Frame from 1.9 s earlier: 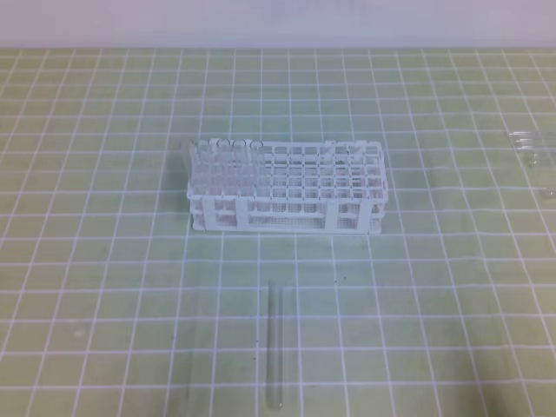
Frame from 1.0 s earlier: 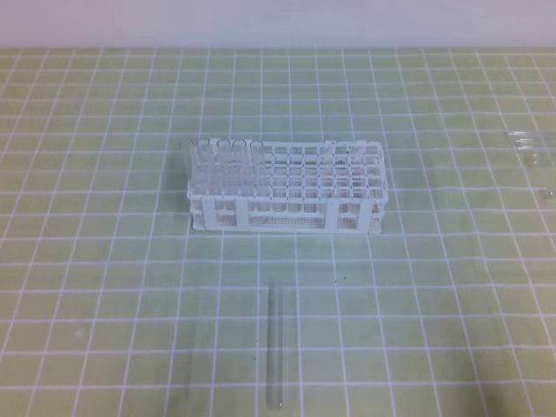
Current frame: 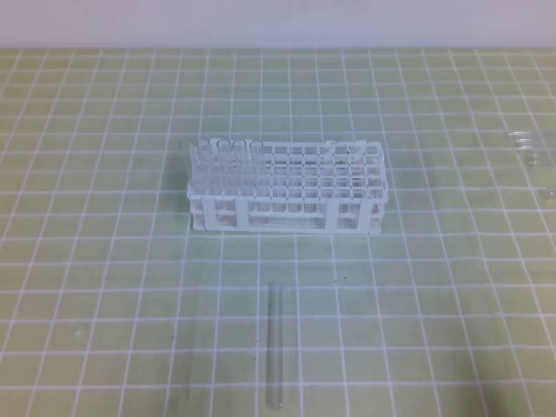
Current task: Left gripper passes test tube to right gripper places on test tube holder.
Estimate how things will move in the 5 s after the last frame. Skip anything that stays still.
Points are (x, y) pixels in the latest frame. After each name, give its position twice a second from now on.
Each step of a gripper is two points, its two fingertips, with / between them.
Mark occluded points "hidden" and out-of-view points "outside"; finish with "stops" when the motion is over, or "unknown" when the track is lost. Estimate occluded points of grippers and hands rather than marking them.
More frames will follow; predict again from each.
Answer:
left gripper: outside outside outside outside outside (90, 296)/(104, 308) (218, 301)/(235, 310) (270, 323)/(291, 332) (271, 341)/(297, 349) (256, 341)/(308, 354) (247, 347)/(313, 361)

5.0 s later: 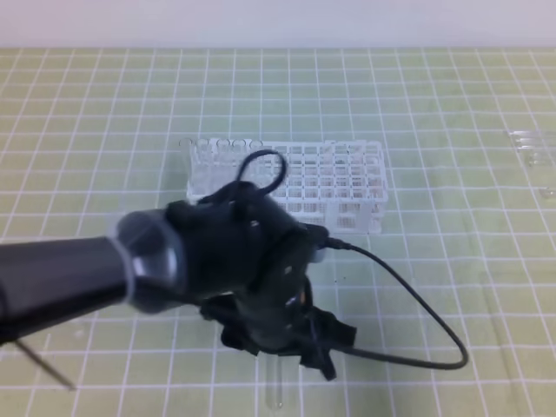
clear glass test tube: (275, 345) (275, 345) (275, 345) (275, 345) (275, 345) (275, 345) (275, 344) (275, 343) (274, 332) (289, 288) (299, 245)
left gripper: (247, 347)/(313, 361) (243, 354)/(308, 369) (244, 350)/(308, 367) (246, 349)/(307, 365) (249, 350)/(303, 364) (252, 352)/(299, 363) (258, 357)/(288, 365) (261, 361)/(279, 366) (261, 349)/(278, 356) (277, 294)/(294, 302) (287, 244)/(307, 257)

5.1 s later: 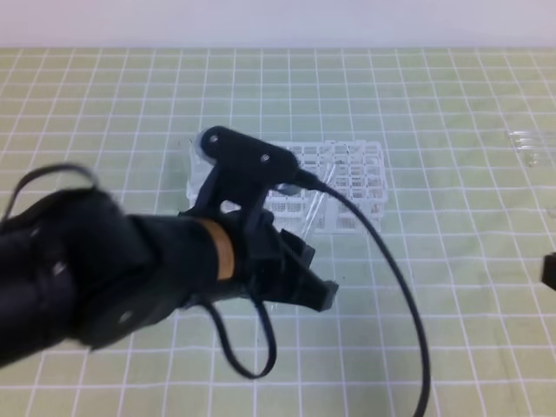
clear glass test tube: (301, 236) (279, 219) (242, 192) (215, 167) (215, 162) (214, 169) (204, 161) (201, 156) stops
left gripper: (289, 235)/(310, 248) (267, 225)/(289, 234) (237, 199)/(258, 207) (210, 174)/(231, 181) (211, 168)/(232, 176) (209, 175)/(230, 182) (200, 169)/(221, 175) (197, 164)/(217, 169) stops
right gripper: (544, 276)/(547, 257) (495, 223)/(499, 204) (431, 158)/(435, 138) (356, 87)/(363, 70) (304, 97)/(314, 88) (289, 109)/(299, 102) (281, 117)/(291, 109) (259, 98)/(295, 78) (224, 92)/(276, 69) (183, 104)/(239, 79) (173, 104)/(228, 80)

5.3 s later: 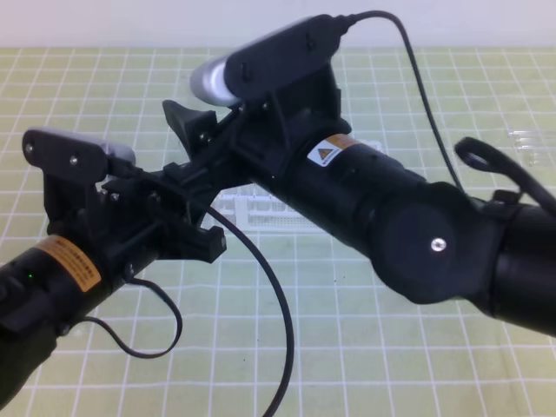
clear glass test tube: (202, 155) (202, 155) (202, 154) (203, 153) (203, 152) (204, 150) (211, 144) (241, 125) (263, 126) (276, 140) (287, 152)
left gripper: (199, 163)/(219, 169) (199, 163)/(219, 169) (199, 162)/(220, 168) (200, 162)/(222, 168) (200, 161)/(222, 168) (196, 158)/(225, 166) (183, 153)/(232, 164) (163, 145)/(207, 155) (116, 187)/(147, 198) (56, 254)/(77, 269) (2, 319)/(14, 337)
right gripper: (167, 104)/(222, 80) (161, 98)/(215, 75) (165, 90)/(205, 73) (171, 86)/(195, 76) (170, 84)/(191, 75) (171, 81)/(191, 72) (179, 73)/(200, 65) (210, 52)/(231, 45) (232, 55)/(253, 47) (243, 71)/(266, 63) (253, 87)/(277, 78)

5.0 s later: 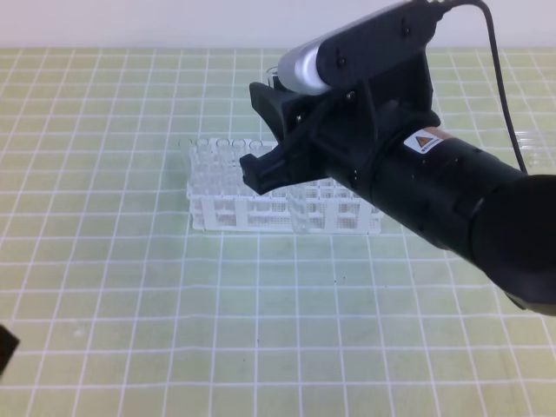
clear glass test tube: (288, 152) (285, 155) (284, 157) (286, 154) (295, 143) (312, 122) (329, 101) (323, 104) (281, 112) (281, 120) (281, 128)
left gripper: (0, 317)/(12, 335) (31, 351)/(45, 364) (50, 372)/(64, 381) stops
right gripper: (254, 87)/(277, 77) (250, 92)/(274, 82) (248, 95)/(272, 84) (251, 91)/(274, 81) (262, 79)/(288, 70) (286, 56)/(317, 50) (310, 34)/(346, 30) (304, 37)/(340, 32) (261, 50)/(290, 44) (263, 61)/(289, 55) (264, 71)/(288, 65)

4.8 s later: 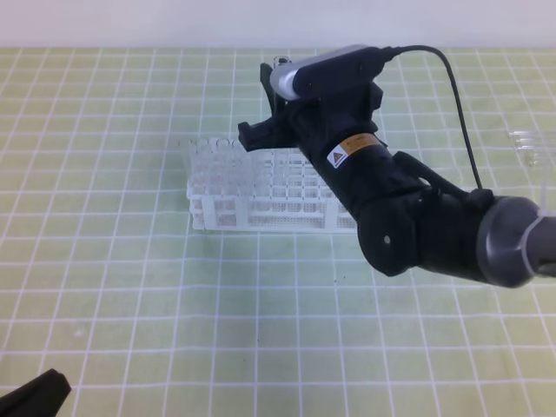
clear glass test tube: (281, 124) (280, 131) (279, 130) (278, 132) (277, 138) (277, 143) (277, 144) (278, 144) (280, 142) (279, 147) (279, 151)
right gripper: (264, 67)/(288, 62) (263, 75)/(286, 69) (260, 75)/(284, 69) (259, 77)/(282, 71) (258, 85)/(281, 79) (258, 91)/(281, 85) (259, 93)/(281, 87) (260, 91)/(282, 85) (263, 88)/(285, 83) (261, 96)/(283, 90) (261, 101)/(283, 95)

